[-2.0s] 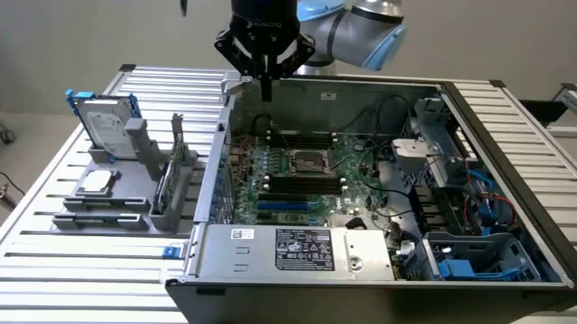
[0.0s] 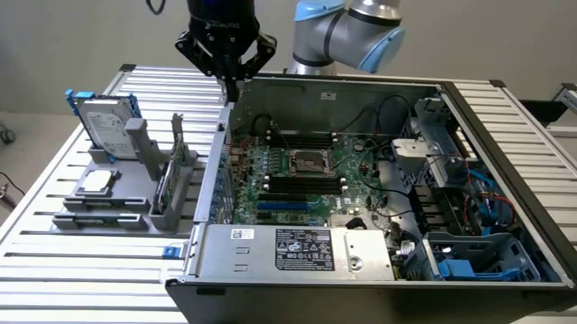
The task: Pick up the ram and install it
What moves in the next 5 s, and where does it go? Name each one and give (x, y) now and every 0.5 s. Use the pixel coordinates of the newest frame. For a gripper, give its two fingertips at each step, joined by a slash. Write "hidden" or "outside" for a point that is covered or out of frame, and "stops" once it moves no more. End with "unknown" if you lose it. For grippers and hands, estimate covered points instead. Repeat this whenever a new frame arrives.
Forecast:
gripper: (234, 97)/(234, 97) (219, 98)/(218, 98) (203, 99)/(203, 99) (188, 102)/(188, 102) (173, 105)/(172, 105) (158, 109)/(157, 108) (143, 112)/(142, 112) (128, 116)/(128, 115) (116, 120)/(116, 120) (110, 127)/(109, 127) (104, 137)/(103, 137)

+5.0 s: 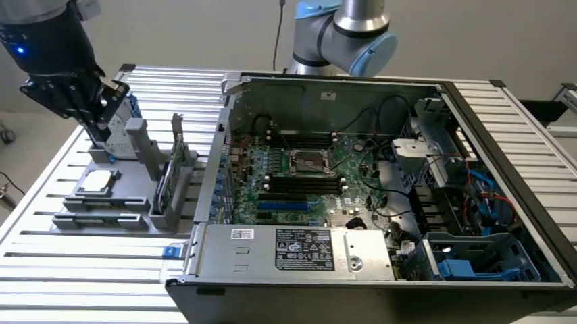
gripper: (104, 137)/(103, 137) (96, 147)/(96, 147) (87, 156)/(87, 156) (77, 162)/(76, 162) (67, 164)/(66, 164) stops

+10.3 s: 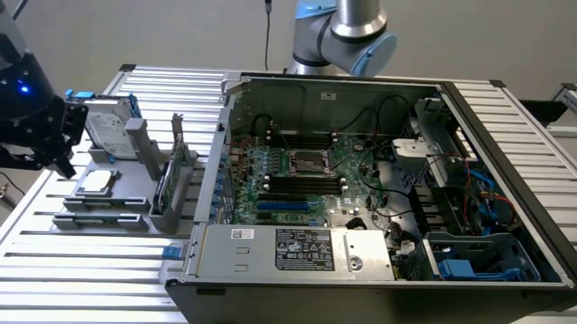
gripper: (67, 174)/(67, 174) (68, 176)/(68, 176) (69, 178)/(69, 178) (70, 180)/(70, 180) (73, 181)/(72, 182) (76, 183)/(75, 183) (77, 184)/(77, 185) (80, 183)/(76, 190) (84, 184)/(76, 198) (86, 188)/(78, 202) (87, 192)/(79, 206)

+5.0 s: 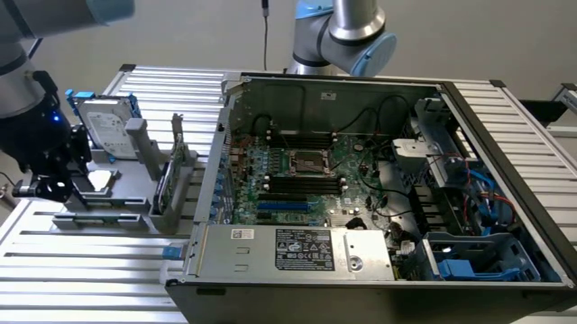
gripper: (87, 192)/(79, 206) (88, 195)/(80, 209) (89, 199)/(82, 212) (91, 202)/(84, 216) (93, 205)/(87, 219) (95, 208)/(89, 222) (97, 211)/(92, 224) (99, 214)/(94, 227) stops

